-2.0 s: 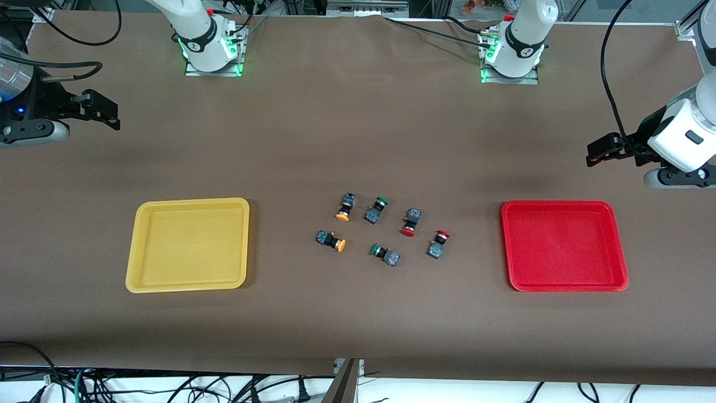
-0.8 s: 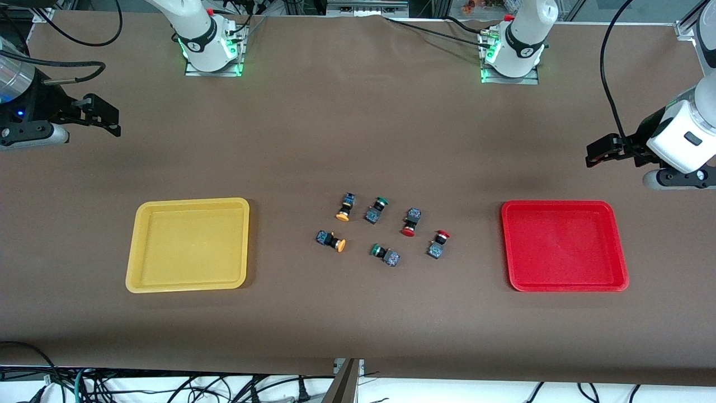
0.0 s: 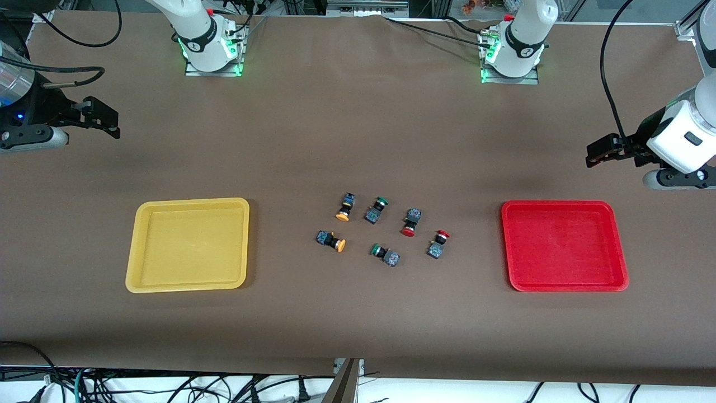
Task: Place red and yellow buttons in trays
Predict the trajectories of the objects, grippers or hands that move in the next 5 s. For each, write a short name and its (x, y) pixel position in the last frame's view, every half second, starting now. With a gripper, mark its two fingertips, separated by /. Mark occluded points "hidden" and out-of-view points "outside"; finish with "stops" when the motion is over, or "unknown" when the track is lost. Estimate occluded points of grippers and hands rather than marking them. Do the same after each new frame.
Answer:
robot's left gripper: (589, 163)/(633, 162) (588, 163)/(633, 162) (588, 163)/(633, 162) (588, 164)/(633, 163) (575, 168)/(619, 169) (517, 186)/(557, 191) (449, 220)/(483, 228) (417, 232)/(448, 241) (404, 226)/(433, 236) (400, 216)/(428, 227) (398, 211)/(425, 222)
robot's right gripper: (70, 140)/(116, 135) (69, 140)/(115, 135) (71, 140)/(118, 135) (70, 140)/(117, 135) (74, 140)/(120, 135) (174, 193)/(210, 185) (247, 223)/(278, 213) (293, 237)/(320, 222) (300, 246)/(326, 230) (304, 247)/(329, 231) (307, 246)/(330, 231)

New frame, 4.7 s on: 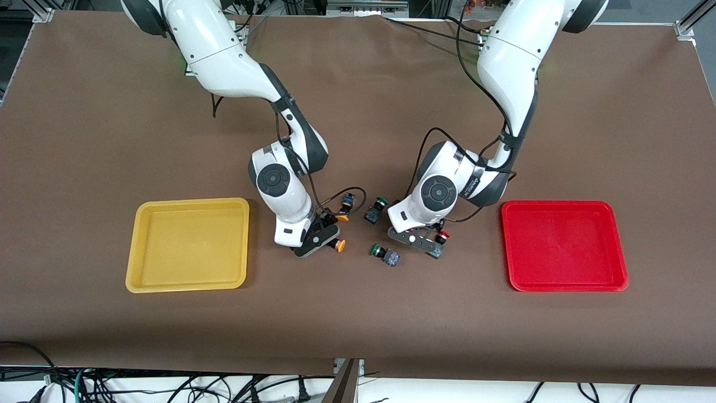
yellow push button: (330, 241) (330, 241) (327, 245) (287, 245) (237, 244) (197, 245) stops
red push button: hidden hidden hidden hidden hidden (557, 251) (580, 245) (583, 243) (584, 242) hidden hidden
robot's left gripper: (399, 214)/(426, 224) (396, 211)/(423, 222) (400, 214)/(419, 222) (407, 224)/(419, 228) (471, 246)/(485, 250) (552, 250)/(566, 254) (578, 238)/(591, 240) (576, 237)/(588, 238) (575, 239)/(590, 241) (559, 247)/(587, 253) (503, 249)/(532, 262)
robot's right gripper: (304, 247)/(329, 231) (311, 244)/(328, 233) (311, 244)/(322, 237) (285, 245)/(297, 238) (201, 242)/(214, 234) (177, 243)/(194, 233) (194, 238)/(223, 229) (278, 205)/(306, 208) (320, 194)/(345, 203) (338, 192)/(361, 200) (344, 193)/(353, 197)

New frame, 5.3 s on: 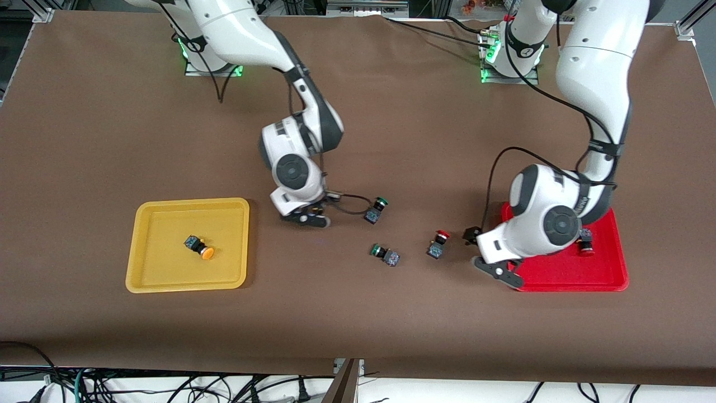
yellow push button: (319, 208) (238, 223) (232, 228) stops
red push button with silver collar: (437, 244) (437, 244) hidden hidden hidden (503, 254) (525, 248) (548, 241) stops
robot's left gripper: (469, 243)/(497, 257) (440, 241)/(467, 256) (424, 243)/(451, 258) (429, 247)/(443, 254) (443, 256)/(455, 261) (511, 263)/(524, 266) (548, 251)/(560, 254) (542, 245)/(554, 247) (535, 245)/(556, 250) (541, 254)/(572, 262) (556, 263)/(591, 274)
robot's right gripper: (317, 197)/(327, 199) (231, 210)/(242, 209) (213, 216)/(224, 215) (218, 220)/(236, 219) (197, 222)/(229, 218) (180, 197)/(215, 191) (149, 154)/(189, 153) (123, 149)/(166, 147) (90, 144)/(134, 139) (93, 144)/(137, 138) (85, 145)/(130, 139)

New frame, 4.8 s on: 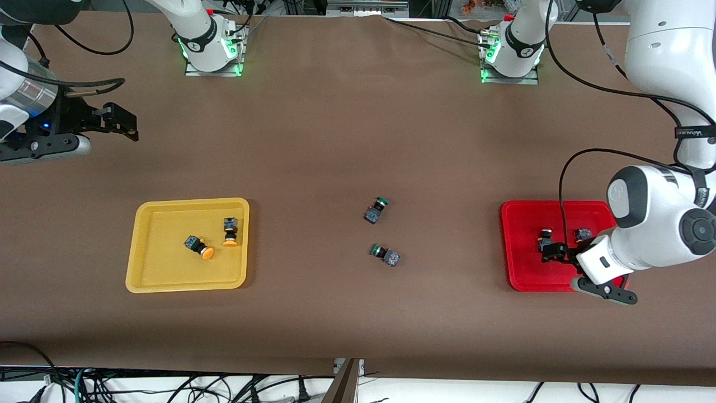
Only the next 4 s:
robot's left gripper: (544, 260)/(577, 270) (576, 237)/(615, 249) (602, 173)/(644, 179) (612, 151)/(657, 152) (609, 152)/(653, 151) (608, 155)/(653, 155) (605, 157)/(649, 156) (609, 159)/(653, 158) (610, 160)/(655, 159)

